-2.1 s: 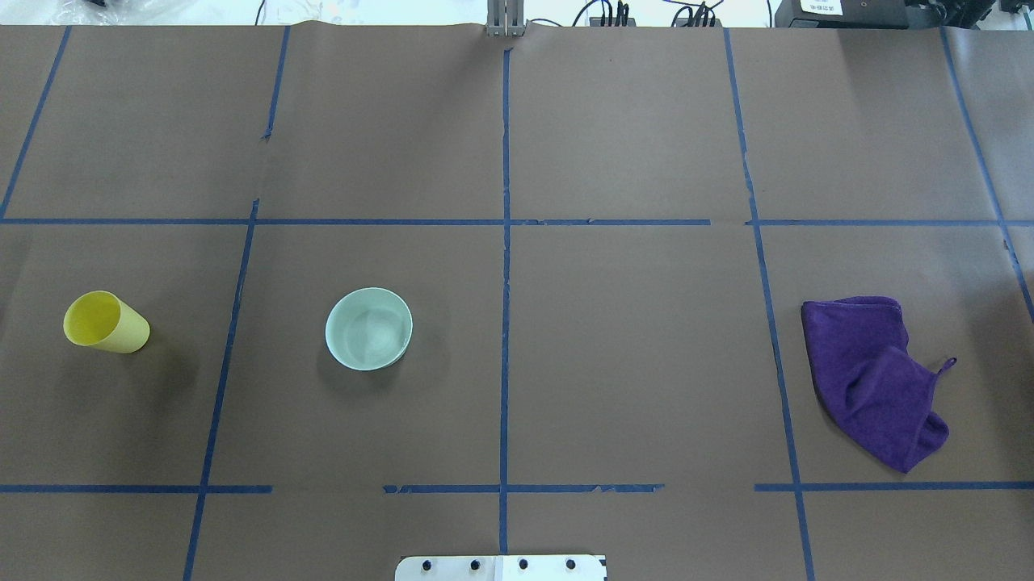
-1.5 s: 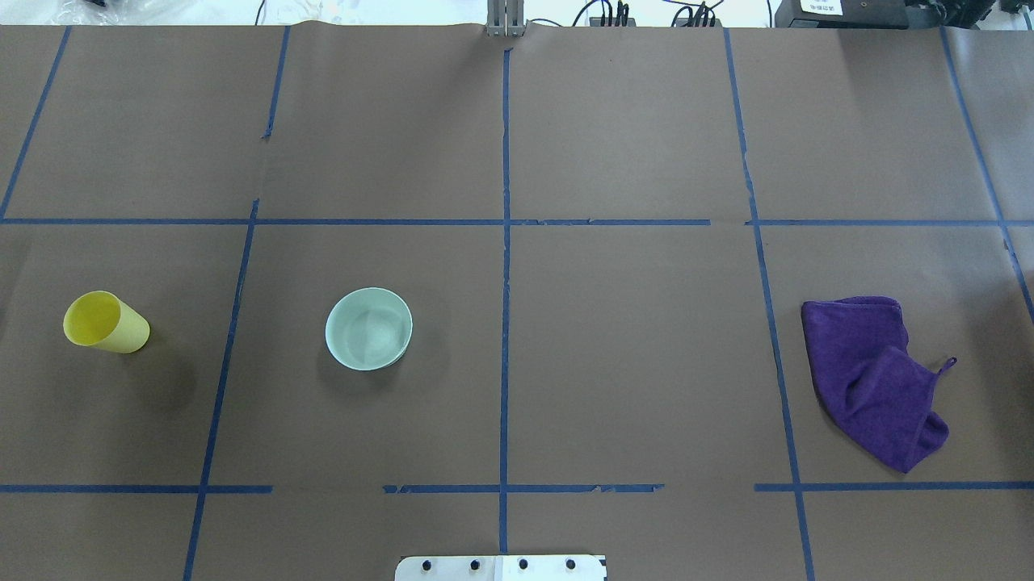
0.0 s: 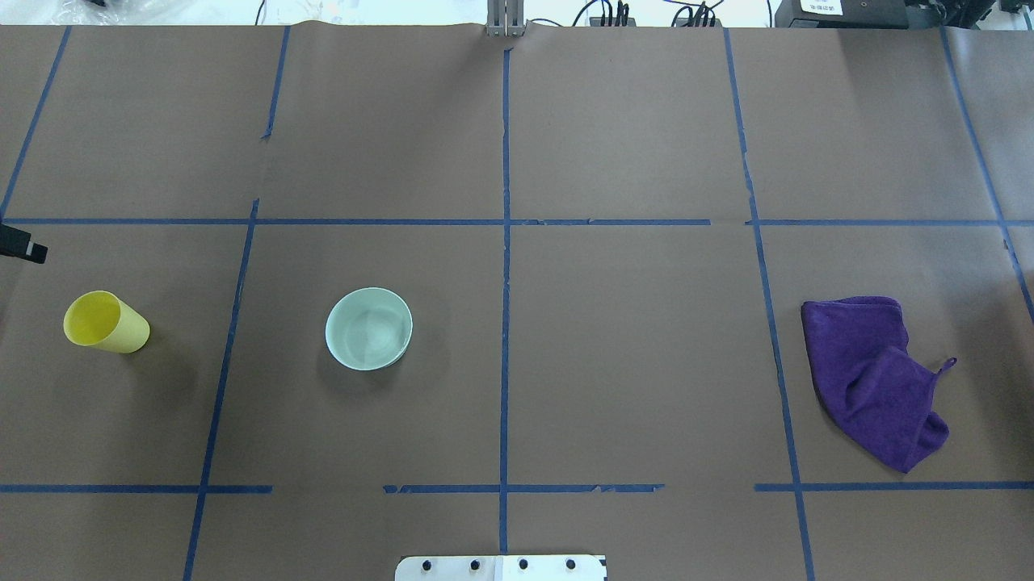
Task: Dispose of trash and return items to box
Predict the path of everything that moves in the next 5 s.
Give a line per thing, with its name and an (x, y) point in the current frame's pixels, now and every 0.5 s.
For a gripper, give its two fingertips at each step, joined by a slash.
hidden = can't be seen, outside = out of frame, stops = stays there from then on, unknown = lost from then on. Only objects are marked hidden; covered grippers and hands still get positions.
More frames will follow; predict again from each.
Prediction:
yellow cup: (107, 323) (107, 323) (107, 323) (107, 320) (108, 315) (106, 308) (88, 282) (46, 240) hidden hidden hidden
robot's left gripper: outside/(41, 251) (28, 302)/(87, 297) (38, 316)/(96, 311) (53, 323)/(105, 319) (81, 314)/(85, 314) (79, 307)/(81, 307) (60, 286)/(62, 286) (16, 240)/(18, 240) outside outside outside
robot's right gripper: outside outside outside outside outside outside (1032, 215)/outside (975, 257)/outside (902, 303)/(963, 318) (856, 350)/(917, 364) (858, 367)/(917, 379)

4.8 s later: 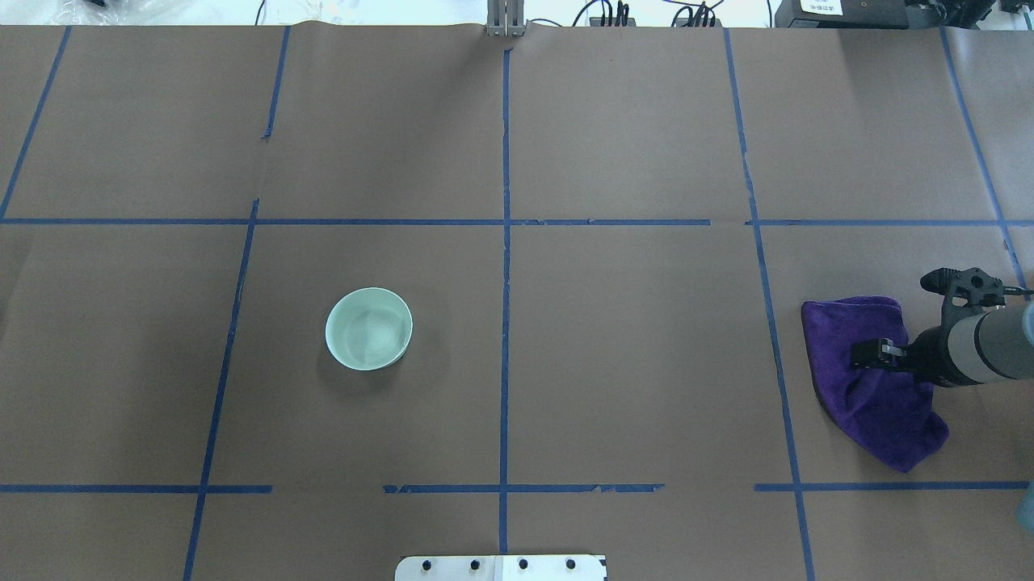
purple cloth: (874, 379) (874, 380) (875, 384) (885, 371) (910, 350) (960, 325) (1018, 307) hidden hidden hidden hidden
robot's right gripper: (856, 363)/(917, 376) (860, 370)/(916, 381) (879, 378)/(894, 381) (894, 364)/(902, 366) (920, 336)/(928, 339) (967, 308)/(976, 311) outside outside outside outside outside

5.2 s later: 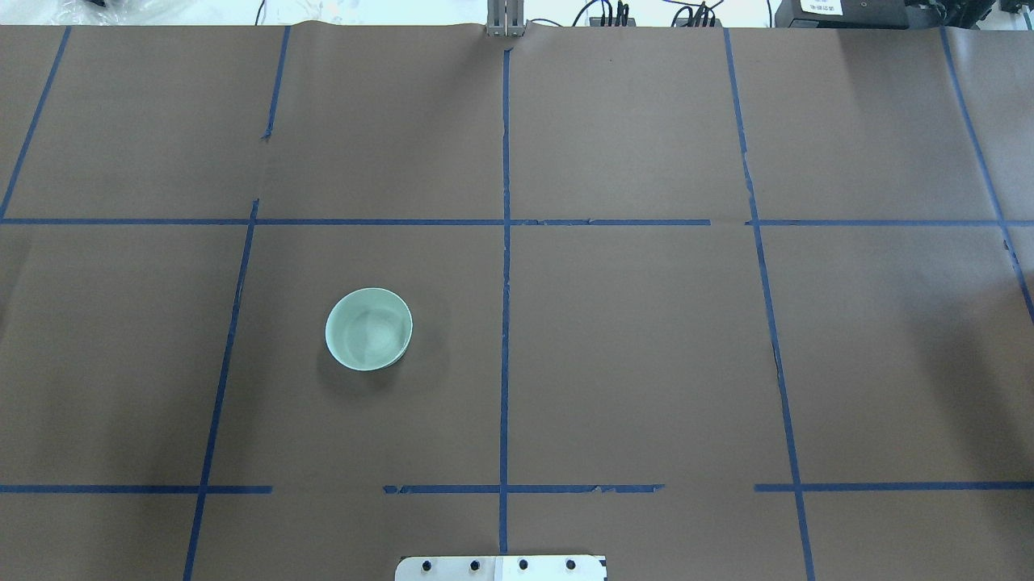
pale green bowl: (368, 329) (368, 329) (368, 329) (368, 329) (368, 329) (368, 329) (372, 328) (379, 327) (343, 285) (240, 199) (96, 142)
robot's left gripper: outside outside (87, 242)/(148, 231) (201, 280)/(261, 263) (285, 313)/(343, 296) (305, 341)/(359, 327) (334, 358)/(368, 348) (350, 352)/(351, 351) (326, 304)/(328, 304) (232, 208)/(234, 208) (64, 155)/(66, 155)
robot's right gripper: outside outside outside outside outside outside outside outside outside (1018, 232)/outside outside

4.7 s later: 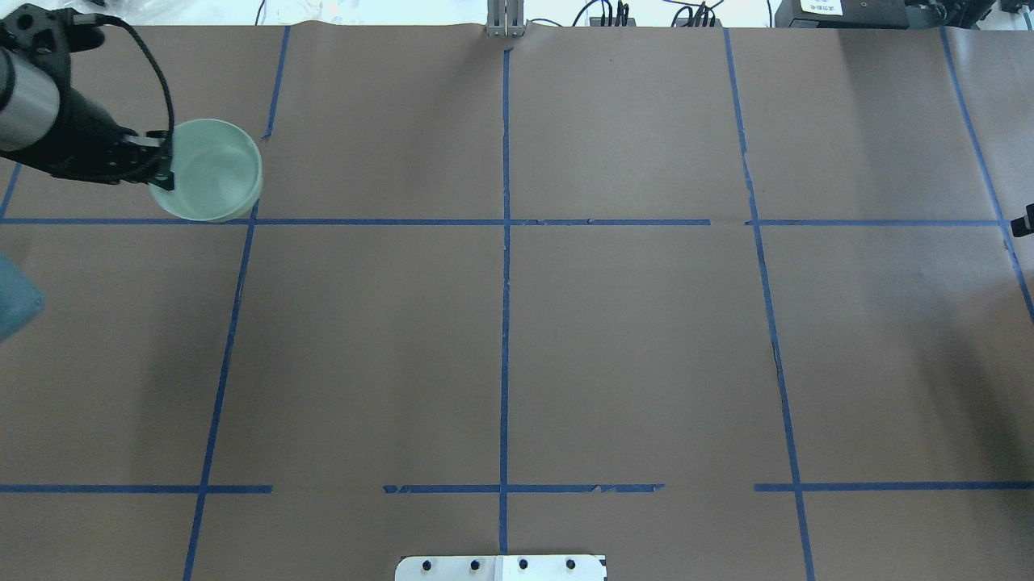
pale green bowl: (205, 169) (39, 128) hidden hidden hidden hidden hidden hidden hidden hidden hidden
robot's left gripper: (179, 187)/(181, 186) (3, 138)/(5, 138) outside outside outside outside outside outside outside outside outside
robot's right gripper: (1019, 231)/outside outside outside outside outside outside outside outside stops

